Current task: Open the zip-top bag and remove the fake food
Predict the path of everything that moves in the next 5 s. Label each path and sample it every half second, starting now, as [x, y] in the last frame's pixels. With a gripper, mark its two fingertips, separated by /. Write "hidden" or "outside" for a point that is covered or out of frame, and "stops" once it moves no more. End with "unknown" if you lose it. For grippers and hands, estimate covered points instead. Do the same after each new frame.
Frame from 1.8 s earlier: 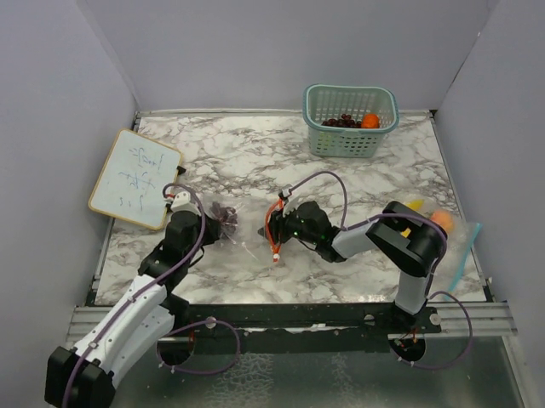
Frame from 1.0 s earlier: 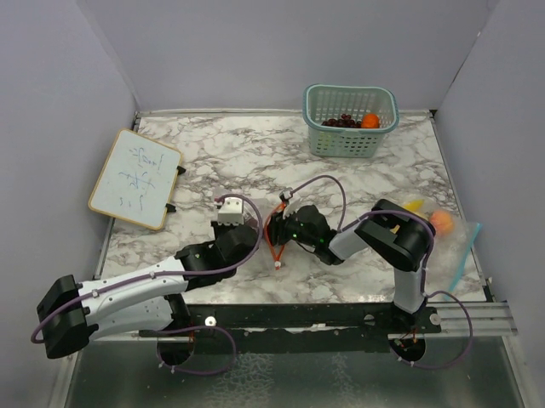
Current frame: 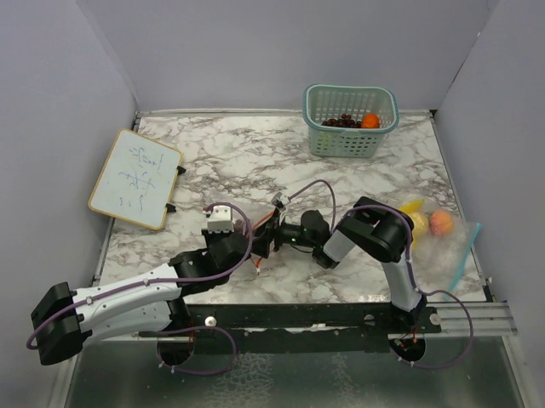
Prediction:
dark red grape bunch: [234, 227] [232, 227] [231, 227] [231, 228] [228, 227] [230, 227] [229, 227] [230, 227] [239, 229] [250, 229] [261, 227]
robot's left gripper: [228, 231]/[228, 231] [225, 232]/[226, 232] [220, 235]/[221, 235] [219, 236]/[219, 236] [219, 237]/[219, 237] [219, 237]/[219, 237] [220, 238]/[220, 238] [221, 238]/[221, 238] [216, 238]/[224, 237] [214, 239]/[224, 238] [220, 239]/[220, 239]
robot's right gripper: [243, 248]/[250, 234] [241, 239]/[245, 232] [251, 235]/[251, 234] [256, 232]/[258, 230] [257, 231]/[260, 229] [245, 234]/[247, 230] [236, 240]/[243, 225] [234, 237]/[241, 226] [244, 233]/[245, 231] [261, 229]/[263, 227] [276, 224]/[278, 223]

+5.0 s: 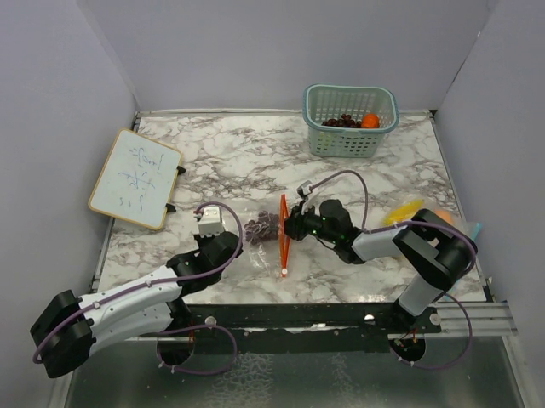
clear bag with orange zipper: [248, 235] [248, 231] [247, 235] [247, 235] [261, 226] [248, 181] [237, 152] stops
dark red grape bunch: [262, 227] [297, 211] [324, 141] [344, 101] [335, 121] stops
clear bag with blue zipper: [430, 241] [430, 241] [430, 241] [430, 241] [430, 241] [430, 241] [430, 241] [431, 242] [421, 238] [391, 230] [330, 224]
yellow banana: [403, 212] [403, 212] [403, 212] [403, 212] [403, 212] [403, 212] [403, 212] [404, 216] [395, 216] [363, 214] [299, 214]
yellow lemon: hidden [401, 241] [401, 241] [401, 241] [401, 241] [401, 241] [401, 242] [403, 243] [397, 242] [372, 238] [318, 241]
orange-pink peach: [441, 223] [441, 223] hidden hidden hidden hidden [441, 223] [445, 223] [435, 219] [400, 207] [333, 203]
robot's left gripper: [220, 240]/[220, 240] [220, 238]/[220, 238] [221, 239]/[221, 239] [222, 241]/[222, 241] [231, 223]/[231, 223] [215, 177]/[215, 177] [205, 156]/[214, 153] [231, 164]/[258, 160] [245, 180]/[271, 176] [249, 192]/[274, 189] [245, 201]/[270, 197]
robot's right gripper: [277, 224]/[279, 222] [307, 206]/[309, 205] [336, 137]/[339, 137] [353, 96]/[356, 96] [342, 110]/[358, 109] [355, 141]/[372, 139] [380, 184]/[405, 196] [389, 209]/[408, 221] [395, 214]/[396, 215] [358, 203]/[359, 203] [293, 208]/[297, 209]

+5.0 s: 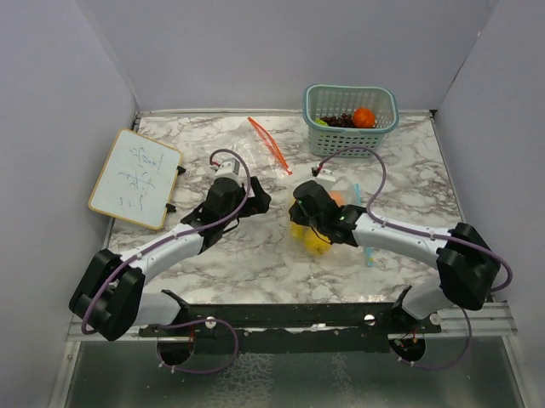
clear bag with blue zipper: [329, 224] [328, 226] [329, 226] [329, 226] [296, 216] [283, 212] stops
yellow banana: [298, 214] [296, 214] [296, 214] [296, 214] [267, 204] [255, 200] stops
yellow lemon: [318, 241] [311, 241] [312, 240] [312, 240] [280, 229] [268, 225] [267, 223] [267, 223] [264, 222] stops
orange-pink peach: [332, 203] [330, 203] [331, 203] [331, 203] [302, 195] [290, 191] stops
pale yellow pear: hidden [313, 215] [314, 214] [314, 214] [284, 204] [272, 200] stops
robot's left gripper: [245, 201]/[270, 197] [261, 219]/[284, 217] [282, 225]/[297, 224] [293, 218]/[293, 218] [248, 197]/[255, 195] [261, 200]/[287, 202] [289, 230]/[315, 240] [298, 240]/[307, 244] [301, 243]/[301, 243] [296, 242]/[296, 242] [296, 242]/[296, 242]
robot's right gripper: [292, 208]/[297, 209] [337, 185]/[357, 194] [353, 196]/[373, 205] [353, 200]/[374, 207] [351, 202]/[372, 209] [338, 208]/[357, 214] [359, 206]/[380, 214] [363, 206]/[383, 214] [344, 210]/[363, 215] [315, 221]/[327, 224] [308, 227]/[313, 228]

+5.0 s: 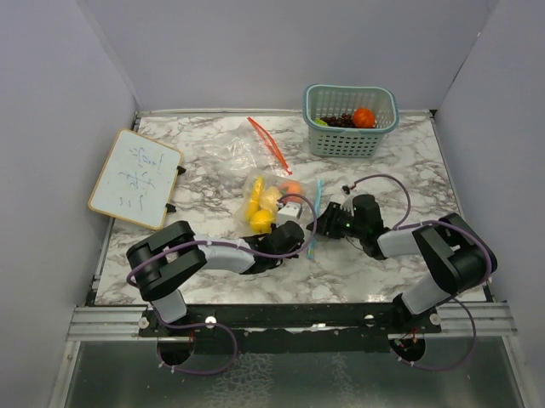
clear bag with blue zipper: [280, 212] [275, 213] [275, 213] [273, 212] [268, 204] [265, 196] [271, 195] [281, 196] [289, 202] [302, 223] [305, 229]
yellow banana: [254, 199] [250, 196] [250, 196] [247, 195] [243, 193] [245, 193] [256, 194] [266, 199] hidden [279, 207] [278, 207]
yellow lemon: [261, 222] [256, 220] [256, 220] [252, 219] [249, 217] [250, 216] [255, 217] [262, 221] [266, 222] [280, 235] [278, 234]
orange-pink peach: [290, 192] [288, 192] [288, 194] [284, 192] [278, 185] [274, 178] [279, 178] [288, 182] [297, 186] [311, 205] [314, 209]
pale yellow pear: [271, 200] [268, 198] [268, 198] [264, 197] [260, 195] [259, 194] [265, 196] [275, 200] [280, 201] [292, 212] [293, 213]
robot's left gripper: [296, 242]/[296, 242] [289, 239]/[292, 240] [283, 233]/[287, 234] [282, 235]/[284, 236] [279, 237]/[289, 242] [284, 238]/[297, 247] [284, 230]/[298, 240] [293, 228]/[293, 228] [294, 208]/[294, 208] [288, 213]/[288, 213] [300, 231]/[302, 232]
robot's right gripper: [307, 227]/[313, 228] [312, 215]/[312, 215] [309, 215]/[319, 218] [300, 229]/[304, 231] [304, 219]/[305, 219] [299, 202]/[300, 203] [296, 200]/[296, 200] [299, 201]/[300, 201] [302, 205]/[314, 204] [311, 208]/[328, 206] [329, 234]/[353, 239]

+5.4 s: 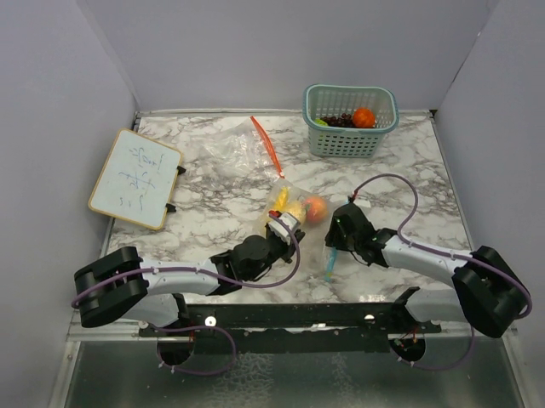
clear bag with blue zipper: [305, 229] [297, 222] [292, 198] [291, 195] [292, 195] [294, 196] [294, 204] [303, 206] [300, 215] [304, 222] [307, 226]
yellow banana: [278, 207] [270, 207] [275, 198] [278, 199] [279, 200] [282, 202] [292, 228] [304, 228] [294, 236] [302, 241] [308, 245]
yellow lemon: [278, 234] [275, 232] [273, 221] [275, 221] [277, 223] [279, 225] [281, 235] [287, 233] [276, 231] [281, 233] [285, 234]
orange-pink peach: [314, 209] [306, 203] [295, 180] [294, 178] [295, 180] [298, 182] [300, 208] [309, 209] [307, 210] [317, 218] [324, 224]
pale yellow pear: [293, 213] [286, 211] [284, 199] [285, 199] [286, 200] [287, 202] [288, 218] [295, 218] [290, 218] [298, 223] [304, 227]
robot's left gripper: [302, 231]/[305, 233] [296, 228]/[309, 240] [298, 234]/[317, 253] [294, 231]/[320, 251] [297, 225]/[321, 241] [302, 222]/[302, 223] [284, 194]/[284, 194] [294, 211]/[294, 211] [288, 203]/[288, 203] [299, 210]/[299, 210] [299, 211]/[299, 211]
robot's right gripper: [327, 237]/[340, 240] [331, 234]/[332, 234] [318, 190]/[319, 191] [311, 188]/[312, 188] [310, 192]/[311, 192] [310, 192]/[311, 192] [304, 191]/[305, 192] [303, 191]/[316, 189] [311, 197]/[326, 181] [302, 194]/[311, 179] [295, 203]/[297, 195]

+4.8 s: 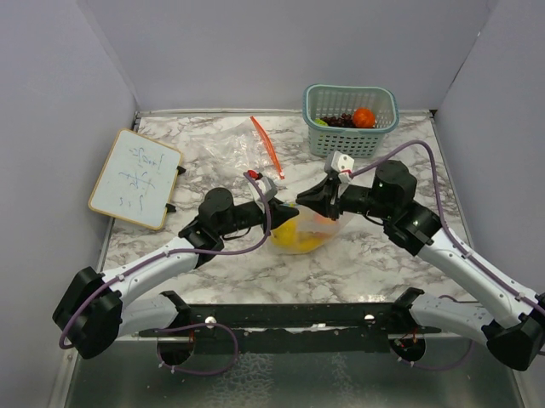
yellow banana: [308, 245] [308, 245] [308, 245] [308, 245] [309, 245] [304, 247] [299, 247] [299, 247] [296, 244] [288, 236] [284, 233]
yellow lemon: [285, 234] [285, 234] [286, 234] [286, 234] [286, 236] [281, 241] [278, 241] [277, 239] [281, 240] [291, 244] [295, 246]
orange-pink peach: [324, 224] [324, 224] [325, 224] [326, 224] [325, 225] [315, 224] [312, 224] [314, 225] [317, 227] [319, 232] [319, 234]
robot's left gripper: [299, 211]/[299, 211] [299, 211]/[299, 211] [299, 211]/[299, 211] [298, 212]/[298, 212] [297, 213]/[297, 213] [292, 210]/[292, 210] [285, 204]/[291, 215] [286, 204]/[291, 213] [290, 200]/[295, 212] [302, 208]/[303, 215] [299, 210]/[301, 218]
robot's right gripper: [296, 200]/[297, 196] [292, 210]/[295, 195] [290, 209]/[292, 198] [288, 206]/[289, 201] [288, 204]/[288, 202] [290, 200]/[290, 198] [290, 199]/[290, 198] [291, 203]/[291, 201] [297, 205]/[298, 204] [298, 211]/[299, 209] [299, 212]/[299, 210]

